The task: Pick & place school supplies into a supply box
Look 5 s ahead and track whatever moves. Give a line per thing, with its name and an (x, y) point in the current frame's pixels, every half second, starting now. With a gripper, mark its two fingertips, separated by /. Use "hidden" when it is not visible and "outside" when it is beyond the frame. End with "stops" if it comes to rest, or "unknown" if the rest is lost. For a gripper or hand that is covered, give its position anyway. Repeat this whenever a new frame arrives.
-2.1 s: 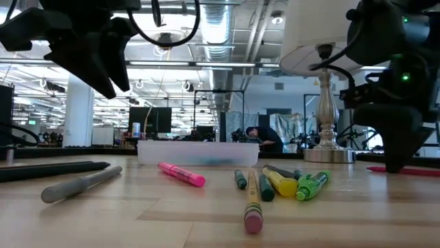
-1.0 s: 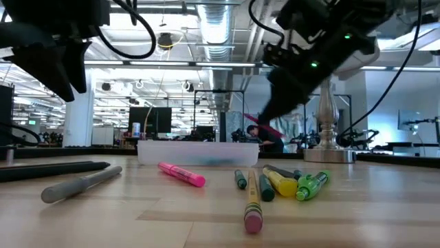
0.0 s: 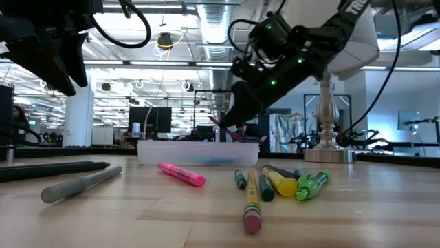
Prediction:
red pen: (225, 129) (220, 153) (219, 158) stops
orange pencil: hidden hidden hidden hidden hidden hidden (5, 166) (30, 150) (61, 129) (128, 110) (184, 111)
robot's left gripper: (84, 86)/(72, 94) (74, 85)/(60, 93) (52, 94)/(39, 98) (37, 126)/(21, 131) (33, 156)/(16, 162) (37, 173)/(26, 179) (35, 177)/(32, 179) (47, 173)/(46, 174) (76, 142)/(75, 143) (173, 101)/(173, 101) (211, 96)/(211, 96)
robot's right gripper: (219, 127)/(219, 127) (212, 133)/(215, 132) (215, 136)/(217, 133) (215, 96)/(216, 94) (257, 41)/(254, 42) (277, 24)/(274, 24) (279, 22)/(276, 23) (279, 23)/(276, 23) (279, 24)/(276, 24) (279, 24)/(277, 25) (281, 31)/(278, 31)

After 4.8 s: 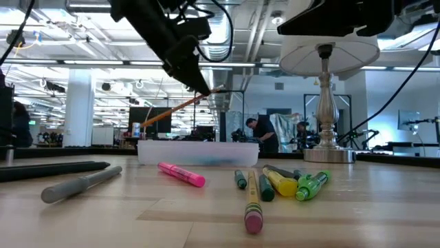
orange pencil: (181, 107) (189, 116) (194, 135) (190, 158) stops
light green pen: (313, 185) (313, 185) (313, 185) (313, 185) (313, 185) (313, 185) (313, 185) (313, 185) (301, 181) (313, 179) (332, 177)
yellow pencil with pink eraser: (253, 200) (254, 200) (252, 200) (254, 200) (254, 200) (254, 200) (253, 200) (253, 200) (232, 201) (210, 199) (188, 197)
pink highlighter: (181, 174) (181, 174) (181, 174) (181, 174) (181, 174) (181, 174) (181, 174) (181, 174) (181, 174) (175, 174) (167, 174)
dark green crayon: (241, 179) (241, 179) (241, 179) (241, 179) (241, 179) (241, 179) (241, 179) (241, 179) (235, 179) (217, 177) (196, 176)
dark green crayon: (266, 187) (266, 187) (266, 187) (266, 187) (266, 187) (266, 187) (266, 187) (266, 187) (250, 187) (234, 186) (219, 184)
yellow highlighter: (280, 182) (280, 182) (280, 182) (280, 182) (280, 182) (280, 182) (280, 182) (280, 182) (266, 181) (256, 178) (248, 175)
dark grey pen: (281, 172) (281, 172) (281, 172) (281, 172) (281, 172) (281, 172) (281, 172) (281, 172) (275, 172) (269, 172) (264, 172)
robot's left gripper: (208, 94)/(208, 94) (219, 101)/(220, 101) (218, 118)/(220, 118) (208, 119)/(208, 118) (148, 91)/(142, 92) (104, 71)/(97, 73) (97, 66)/(89, 67) (95, 66)/(88, 67) (92, 64)/(84, 65) (84, 82)/(76, 85) (78, 83)/(70, 86)
robot's right gripper: (281, 31)/(278, 31) (281, 32)/(278, 32) (282, 33)/(279, 33) (295, 54)/(289, 55) (304, 122)/(291, 120) (321, 162)/(302, 157) (323, 168)/(305, 164) (329, 172)/(311, 168) (331, 180)/(316, 177) (341, 186)/(338, 185) (363, 181)/(360, 180)

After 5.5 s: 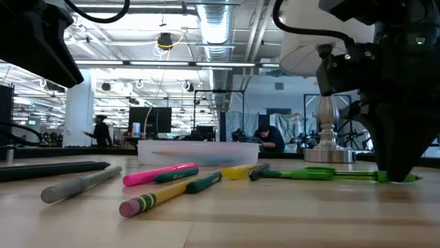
light green pen: (351, 176) (351, 175) (328, 154) (300, 128) (227, 94) (209, 91) (210, 123) (210, 130) (209, 148) (208, 156) (208, 156)
robot's left gripper: (81, 82)/(73, 85) (78, 80)/(70, 83) (78, 80)/(70, 83) (79, 79)/(71, 82) (82, 76)/(74, 80) (85, 74)/(79, 78) (87, 71)/(81, 76) (87, 72)/(81, 76) (87, 72)/(81, 77) (3, 134)/outside outside
robot's right gripper: (396, 180)/(390, 179) (396, 179)/(394, 179) (385, 177)/(384, 177) (350, 148)/(350, 148) (241, 96)/(241, 96) (228, 102)/(228, 102) (227, 131)/(227, 131) (224, 134)/(224, 133) (222, 130)/(223, 129) (220, 98)/(219, 97) (220, 96)/(219, 95)

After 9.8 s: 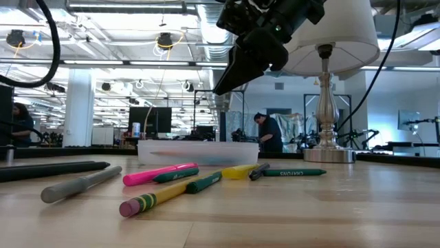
robot's right gripper: (218, 93)/(216, 92) (218, 94)/(217, 93) (221, 96)/(219, 95) (223, 97)/(221, 96) (225, 100)/(223, 99) (238, 96)/(237, 94) (242, 84)/(240, 82) stops

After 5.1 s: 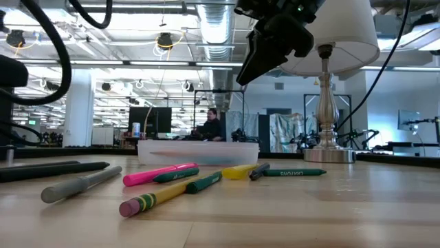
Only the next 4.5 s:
pink pencil with blue eraser cap: hidden hidden hidden hidden (10, 144) (78, 106) (179, 97) (207, 116) (209, 121) (203, 136)
robot's left gripper: outside outside outside outside outside (64, 112)/(61, 112) (170, 99)/(169, 99) (204, 117)/(204, 117) (208, 121)/(208, 121) (200, 125)/(199, 125)
robot's right gripper: (241, 84)/(239, 82) (242, 84)/(240, 83) (240, 84)/(239, 83) (247, 98)/(245, 96) (247, 98)/(245, 96) (269, 110)/(268, 106) (287, 105)/(287, 100) (319, 57)/(318, 54) (350, 27)/(345, 28) (345, 27)/(340, 29)

